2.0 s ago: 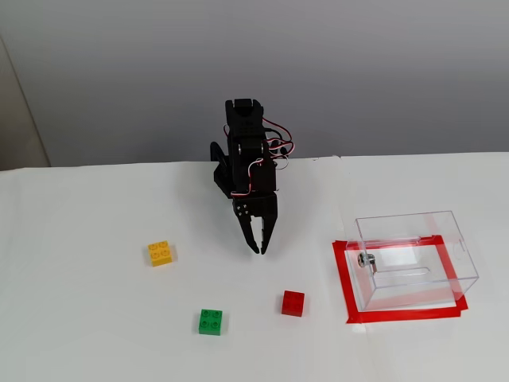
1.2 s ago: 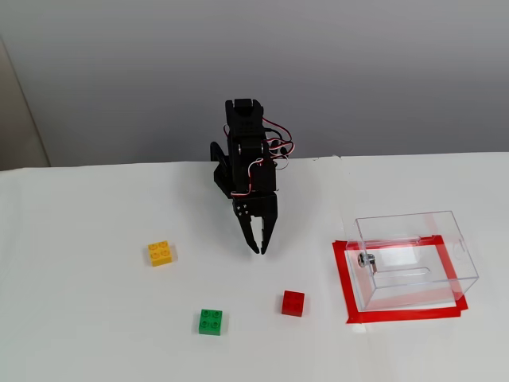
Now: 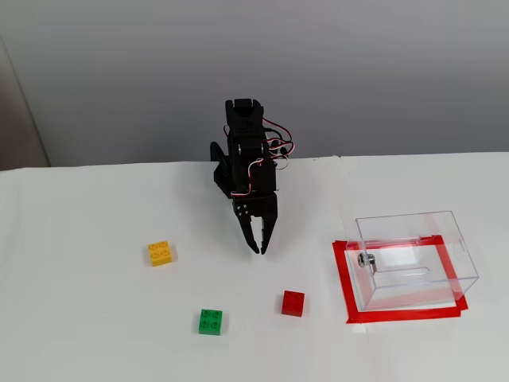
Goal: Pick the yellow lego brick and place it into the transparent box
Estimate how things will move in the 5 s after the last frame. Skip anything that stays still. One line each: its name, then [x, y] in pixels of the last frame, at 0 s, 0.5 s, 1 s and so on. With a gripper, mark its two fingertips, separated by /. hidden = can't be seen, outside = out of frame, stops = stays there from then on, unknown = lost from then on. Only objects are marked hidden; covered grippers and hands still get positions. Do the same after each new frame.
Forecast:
black robot gripper: [258, 253]/[263, 254] [258, 253]/[263, 254] [257, 250]/[262, 251] [256, 248]/[261, 248] [241, 238]/[247, 239] [202, 225]/[208, 230] [164, 209]/[180, 227] [153, 216]/[166, 239] [149, 228]/[157, 252] [149, 237]/[157, 259] [150, 246]/[160, 266]

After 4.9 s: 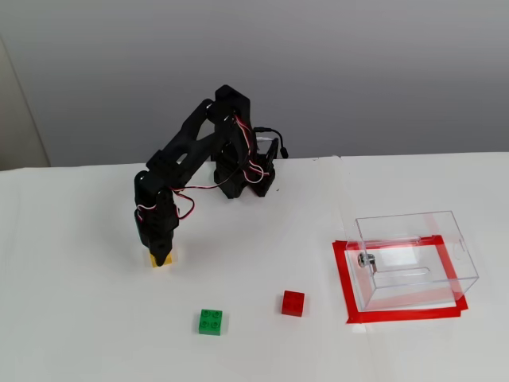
yellow lego brick: [160, 255] [160, 256] [161, 257] [160, 258] [160, 258] [177, 247] [226, 241] [279, 237] [325, 233] [369, 228] [413, 224]
black robot gripper: [150, 245]/[160, 266] [151, 247]/[161, 266] [152, 249]/[162, 267] [152, 251]/[162, 268] [153, 249]/[164, 267] [168, 239]/[187, 254] [213, 237]/[238, 245] [265, 240]/[293, 237] [312, 239]/[337, 229] [357, 237]/[378, 221] [402, 235]/[419, 213]

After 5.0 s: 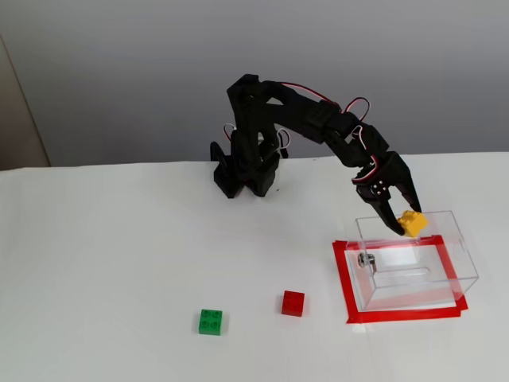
yellow lego brick: [413, 224] [424, 224] [427, 225] [420, 242] [416, 253] stops
black robot gripper: [402, 235]/[419, 213] [413, 235]/[429, 213] [417, 235]/[433, 214] [414, 237]/[432, 216] [397, 239]/[413, 222] [372, 238]/[382, 231] [334, 242]/[341, 241] [286, 251]/[292, 251] [262, 257]/[267, 257] [258, 258]/[262, 259] [255, 257]/[259, 258]

